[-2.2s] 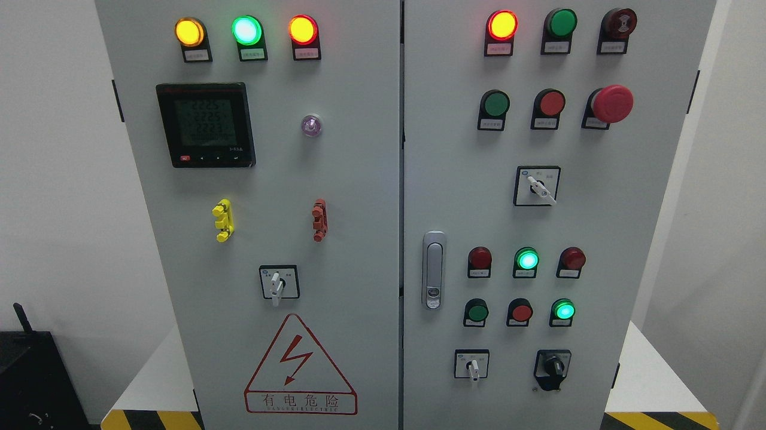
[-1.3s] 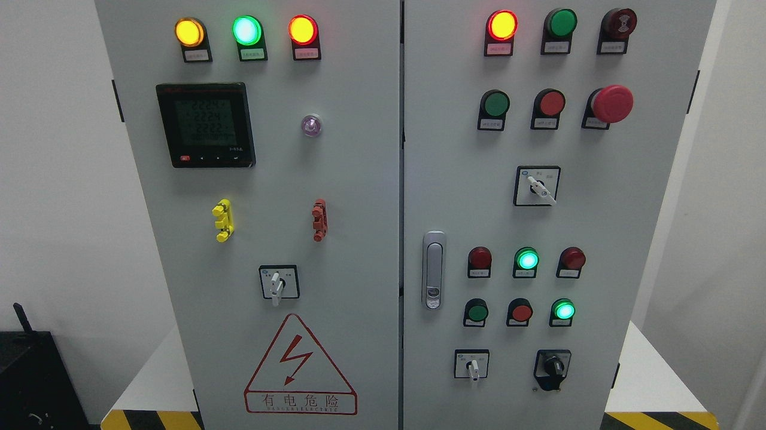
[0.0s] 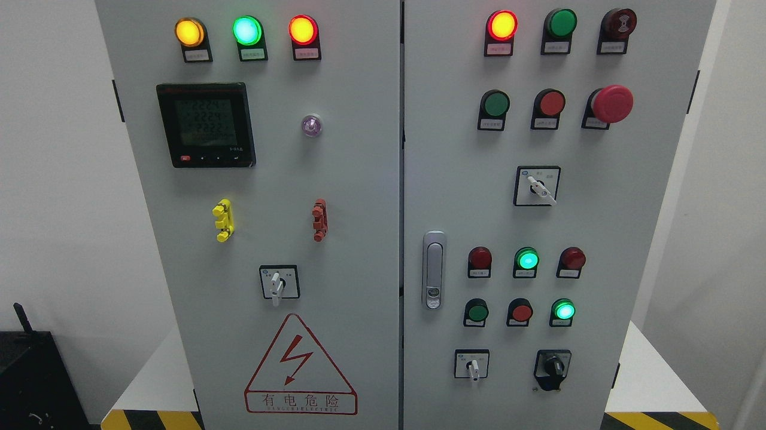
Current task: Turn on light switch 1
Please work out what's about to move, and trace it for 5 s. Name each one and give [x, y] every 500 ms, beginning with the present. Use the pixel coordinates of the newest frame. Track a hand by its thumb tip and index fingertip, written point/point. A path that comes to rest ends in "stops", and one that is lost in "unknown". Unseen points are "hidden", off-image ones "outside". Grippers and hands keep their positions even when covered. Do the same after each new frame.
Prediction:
grey robot hand: outside outside outside outside outside [278, 379]/[266, 374] [291, 359]/[277, 358] [300, 347]/[286, 349] [300, 339]/[286, 344] [295, 330]/[277, 336] [290, 321]/[268, 329]

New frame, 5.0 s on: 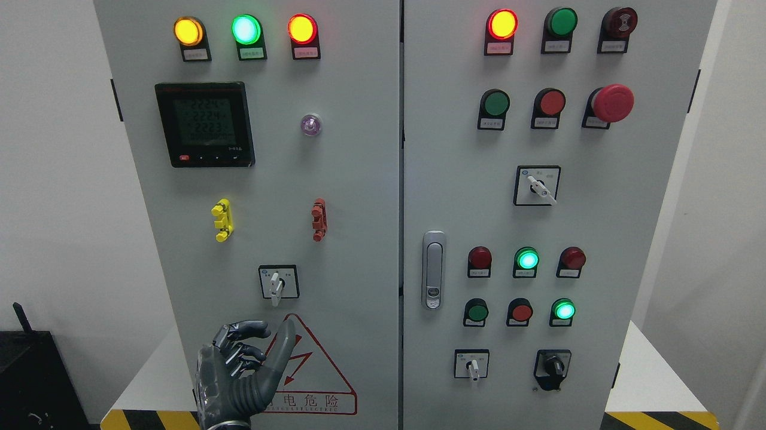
grey robot hand: [290, 321]/[268, 328] [289, 313]/[267, 320] [287, 305]/[267, 313] [284, 299]/[267, 306] [284, 296]/[268, 304] [285, 294]/[270, 303] [285, 292]/[270, 302] [285, 290]/[270, 301] stops

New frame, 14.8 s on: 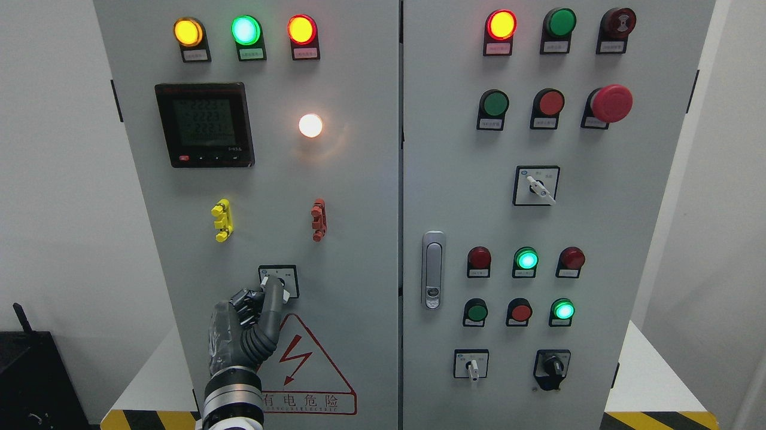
grey robot hand: [273, 277]/[263, 295] [274, 277]/[263, 296] [276, 280]/[264, 301] [277, 283]/[264, 305] [279, 285]/[264, 309] [270, 325]/[257, 342] [262, 357]/[251, 368] outside outside outside outside

